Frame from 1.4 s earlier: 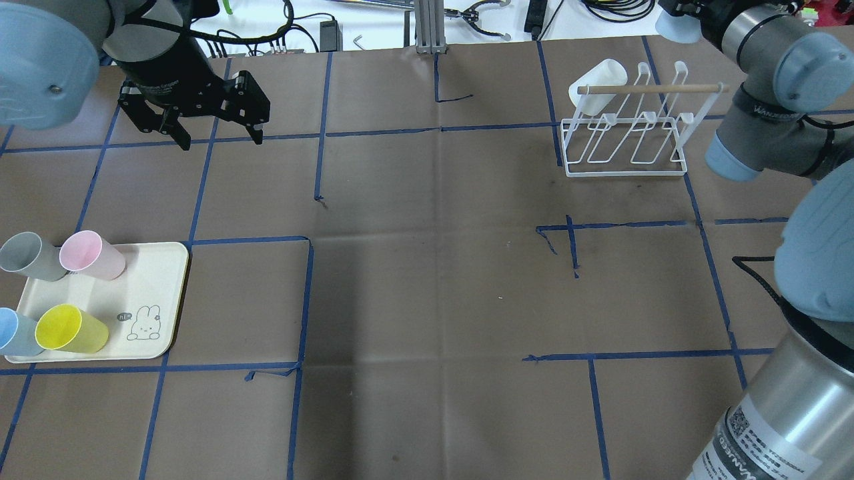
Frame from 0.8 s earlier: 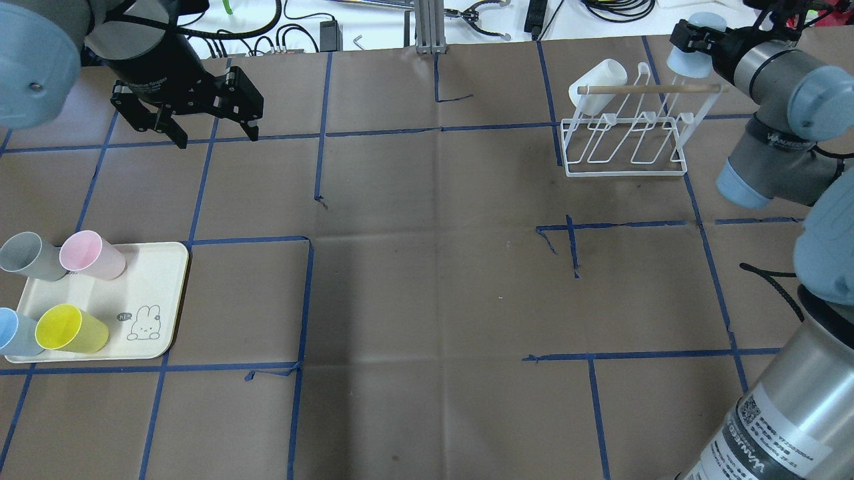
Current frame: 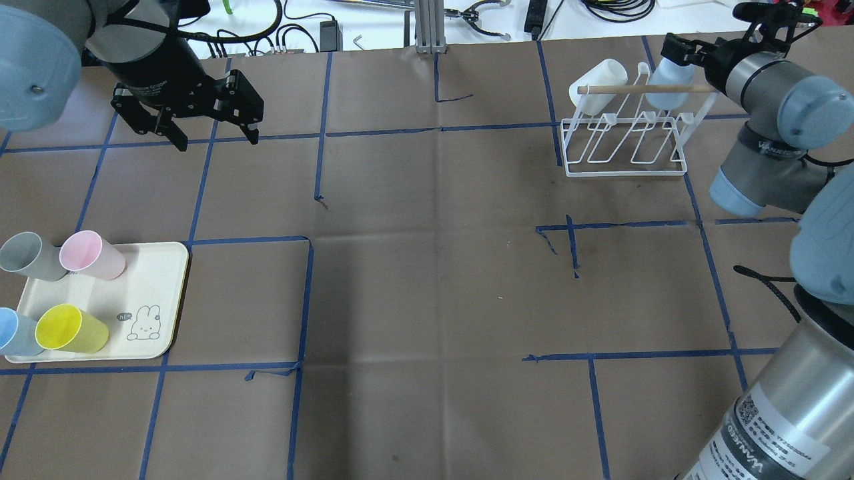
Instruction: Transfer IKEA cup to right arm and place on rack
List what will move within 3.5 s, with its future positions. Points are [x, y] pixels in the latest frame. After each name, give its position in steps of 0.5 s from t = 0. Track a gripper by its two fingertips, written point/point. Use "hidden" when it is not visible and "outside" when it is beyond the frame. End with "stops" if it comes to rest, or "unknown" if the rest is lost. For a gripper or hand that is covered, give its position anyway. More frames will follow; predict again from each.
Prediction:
robot's right gripper: [670, 37]/[715, 42] [665, 21]/[712, 25] [647, 14]/[697, 21] [610, 51]/[669, 56] [567, 128]/[632, 133] [582, 164]/[655, 169] stops

